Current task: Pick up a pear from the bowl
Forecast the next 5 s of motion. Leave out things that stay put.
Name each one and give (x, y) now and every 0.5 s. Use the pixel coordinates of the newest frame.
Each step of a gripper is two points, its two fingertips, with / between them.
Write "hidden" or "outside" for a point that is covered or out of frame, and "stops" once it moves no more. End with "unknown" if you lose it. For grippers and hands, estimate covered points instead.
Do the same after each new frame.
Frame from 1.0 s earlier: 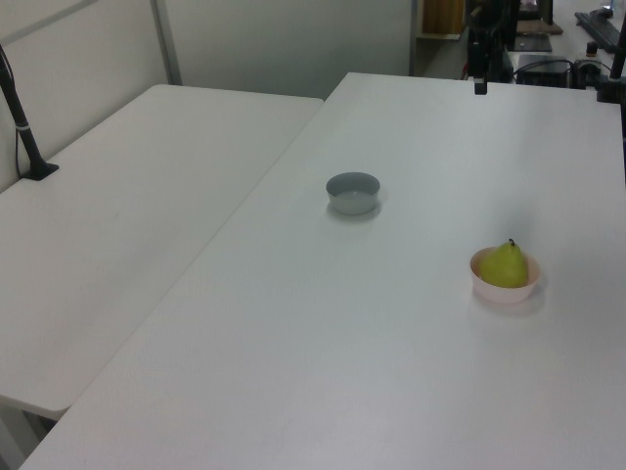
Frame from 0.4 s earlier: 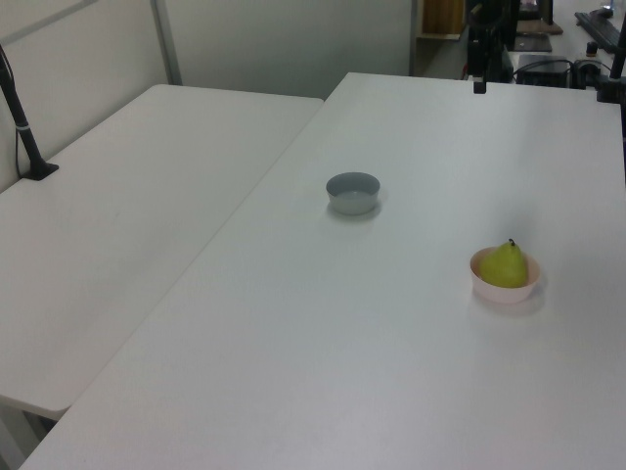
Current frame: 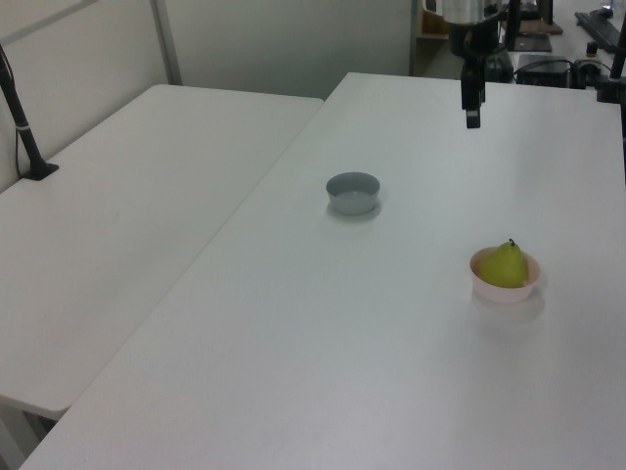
green pear: (504, 268) (504, 268) (504, 268) (504, 268) (506, 266) (512, 252) (520, 196) (512, 139) (493, 159) (482, 189) (479, 199)
gripper: (479, 103)/(474, 126) (479, 131)/(481, 155) (497, 191)/(507, 219) (502, 236)/(514, 268) (500, 257)/(510, 283) (506, 242)/(514, 268) (517, 184)/(526, 207) (511, 134)/(512, 150) (494, 154)/(493, 169) (482, 184)/(480, 200) (481, 193)/(478, 210)

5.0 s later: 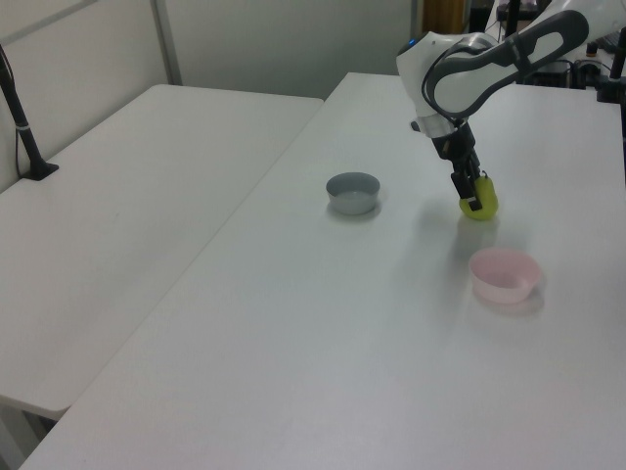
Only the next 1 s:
gripper: (481, 192)/(478, 209) (478, 186)/(474, 207) (476, 118)/(469, 139)

